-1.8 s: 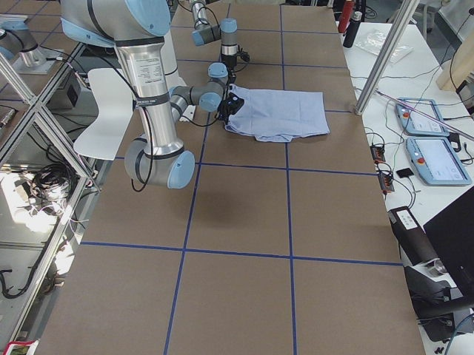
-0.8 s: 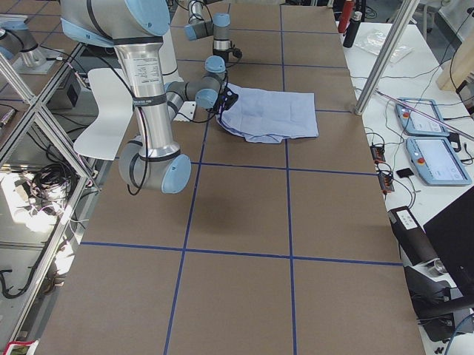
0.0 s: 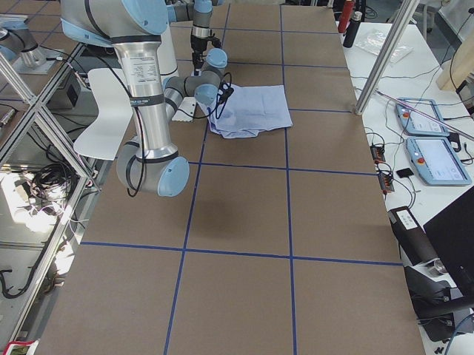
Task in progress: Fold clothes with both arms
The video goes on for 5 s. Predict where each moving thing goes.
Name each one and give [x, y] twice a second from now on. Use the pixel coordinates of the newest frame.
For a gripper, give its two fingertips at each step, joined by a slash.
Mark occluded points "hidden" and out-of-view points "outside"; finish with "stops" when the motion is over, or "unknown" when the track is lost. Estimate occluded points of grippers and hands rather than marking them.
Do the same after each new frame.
light blue shirt: [247, 110] [252, 109] [256, 108] [260, 106] [263, 104] [266, 105] [269, 105] stops
robot's left gripper: [196, 76]/[196, 76] [220, 68]/[220, 68] [249, 63]/[249, 63] [269, 70]/[270, 70] [279, 75]/[280, 75] [283, 79]/[283, 79] [287, 77]/[287, 77] [287, 71]/[293, 73] [281, 62]/[289, 65] [278, 44]/[282, 47] [288, 19]/[288, 25]
robot's right gripper: [206, 102]/[205, 102] [225, 98]/[225, 98] [251, 96]/[251, 96] [272, 93]/[272, 94] [279, 104]/[279, 105] [279, 105]/[279, 105] [284, 102]/[283, 103] [290, 97]/[282, 108] [291, 94]/[284, 107] [296, 107]/[296, 121] [303, 123]/[309, 137]

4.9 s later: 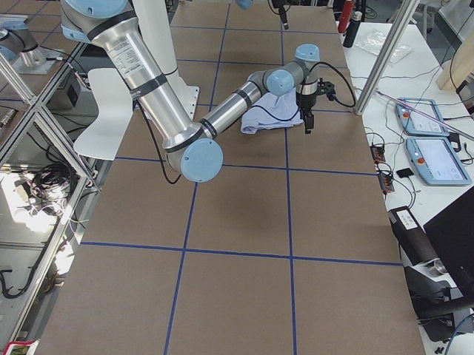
robot's left gripper: [286, 24]/[287, 29] outside/[292, 6] outside outside outside outside outside outside stops
robot's right gripper: [302, 120]/[307, 134] [304, 147]/[312, 164] [300, 168]/[309, 188] [292, 195]/[299, 216] [275, 217]/[276, 242] [265, 225]/[264, 251] [262, 223]/[261, 250] [261, 221]/[256, 247] [260, 224]/[255, 250] [261, 225]/[256, 251] [258, 234]/[254, 260]

